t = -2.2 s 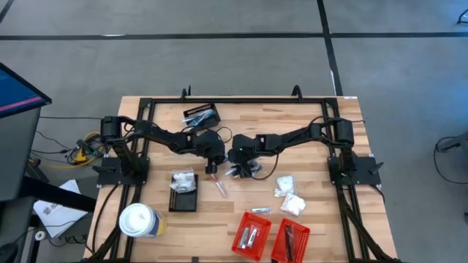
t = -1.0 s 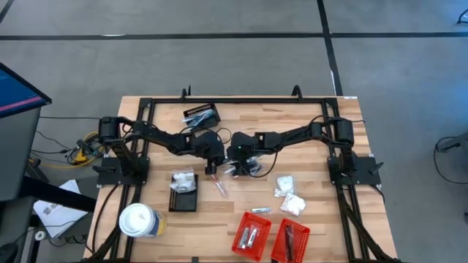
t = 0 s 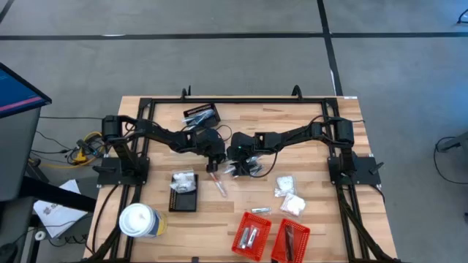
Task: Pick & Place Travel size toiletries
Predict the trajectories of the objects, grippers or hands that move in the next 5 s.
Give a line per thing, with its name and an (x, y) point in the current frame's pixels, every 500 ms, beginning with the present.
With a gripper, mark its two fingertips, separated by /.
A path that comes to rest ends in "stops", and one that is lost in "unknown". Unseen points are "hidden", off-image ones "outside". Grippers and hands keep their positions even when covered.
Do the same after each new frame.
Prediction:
wrapped black comb: (237, 157) (237, 156) (236, 156) (236, 155) (235, 154) (234, 153) (234, 152) (233, 152) (232, 150) (226, 151) (230, 172)
robot's left gripper: (222, 156)/(222, 157) (220, 156)/(220, 156) (221, 157)/(221, 157) (220, 156)/(220, 156) (218, 154)/(218, 155) (218, 155)/(218, 155) (219, 156)/(219, 156) (219, 156)/(219, 157) (220, 154)/(220, 154) (207, 140)/(207, 140) (203, 144)/(203, 144)
robot's right gripper: (230, 164)/(229, 154) (230, 164)/(229, 154) (230, 160)/(230, 150) (230, 161)/(230, 150) (230, 160)/(229, 150) (231, 157)/(231, 148) (232, 156)/(232, 148) (230, 157)/(230, 150) (232, 156)/(232, 156) (233, 150)/(233, 150) (231, 170)/(231, 170)

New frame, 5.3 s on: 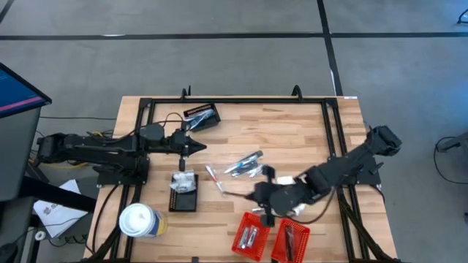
wrapped black comb: (238, 195) (275, 239) hidden hidden hidden hidden (289, 244) stops
robot's left gripper: (207, 147)/(207, 147) (208, 150)/(208, 150) (208, 158)/(208, 158) (208, 158)/(208, 158) (208, 158)/(208, 158) (208, 158)/(208, 158) (208, 158)/(208, 158) (208, 158)/(208, 158) (208, 157)/(208, 157) (210, 153)/(210, 153) (217, 149)/(217, 149)
robot's right gripper: (246, 197)/(246, 197) (282, 252)/(282, 252) (304, 255)/(304, 255) (300, 246)/(300, 246) (297, 244)/(297, 244) (292, 246)/(298, 242) (273, 234)/(279, 226) (242, 192)/(245, 185) (199, 190)/(197, 181) (207, 187)/(204, 179) (232, 154)/(231, 146)

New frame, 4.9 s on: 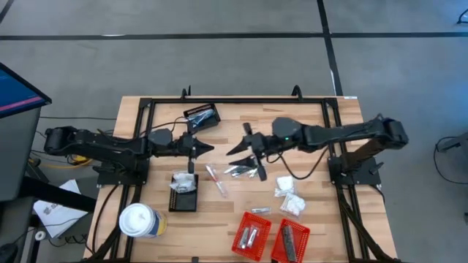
robot's right gripper: (229, 162)/(227, 154) (234, 152)/(233, 144) stops

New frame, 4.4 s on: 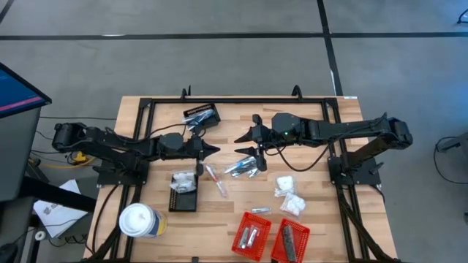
wrapped blue razor: (240, 165) (240, 165) (240, 165) (240, 165) (240, 165) (242, 165) (242, 163) (243, 161) (220, 128) (204, 115) (202, 118)
robot's left gripper: (220, 150)/(220, 150) (220, 154)/(220, 154) (231, 162)/(231, 162) (236, 158)/(237, 164) (237, 158)/(238, 165) (240, 161)/(241, 169) (238, 160)/(240, 167) (239, 161)/(239, 163) (217, 130)/(217, 131) (202, 117)/(202, 117) (200, 122)/(201, 123)
robot's right gripper: (235, 150)/(234, 143) (235, 150)/(234, 142) (235, 149)/(235, 141) (239, 150)/(239, 143) (241, 141)/(242, 134) (245, 140)/(245, 133) (245, 139)/(245, 132) (245, 140)/(245, 133) stops

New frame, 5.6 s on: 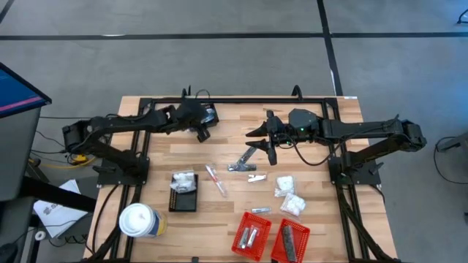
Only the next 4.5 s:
robot's left gripper: (206, 116)/(209, 122) (219, 146)/(220, 152) (231, 164)/(231, 164) (234, 171)/(234, 171) (233, 171)/(233, 171) (232, 171)/(232, 171) stops
robot's right gripper: (246, 143)/(246, 136) (249, 148)/(248, 141) (249, 163)/(247, 155) (243, 163)/(243, 157) (246, 158)/(247, 153) (246, 167)/(247, 161) (246, 163)/(247, 157) (245, 164)/(247, 158) (242, 170)/(244, 163) (242, 169)/(243, 161)

